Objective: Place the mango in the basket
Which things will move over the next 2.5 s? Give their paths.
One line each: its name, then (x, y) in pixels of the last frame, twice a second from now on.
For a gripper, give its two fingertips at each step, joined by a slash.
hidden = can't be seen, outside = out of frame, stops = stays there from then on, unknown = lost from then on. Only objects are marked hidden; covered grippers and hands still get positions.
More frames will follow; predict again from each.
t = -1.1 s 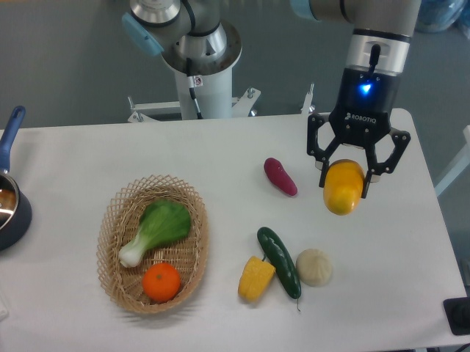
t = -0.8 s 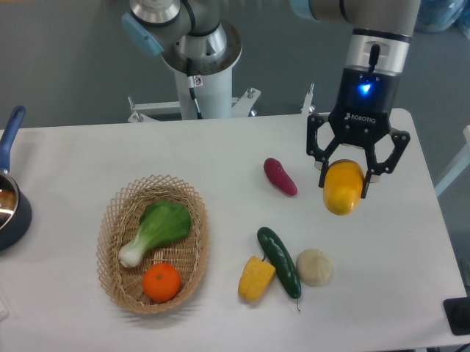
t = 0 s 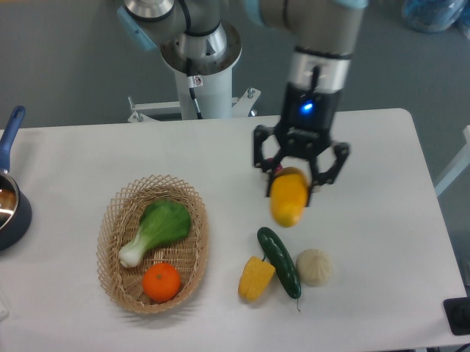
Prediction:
yellow mango: (289, 197) (193, 214) (167, 235) (163, 245) (165, 249) (168, 251)
gripper: (308, 201)/(283, 196) (211, 218)/(192, 210) (188, 236)/(172, 227) (186, 247)/(169, 237) (197, 253)/(162, 232) (214, 261)/(176, 241)

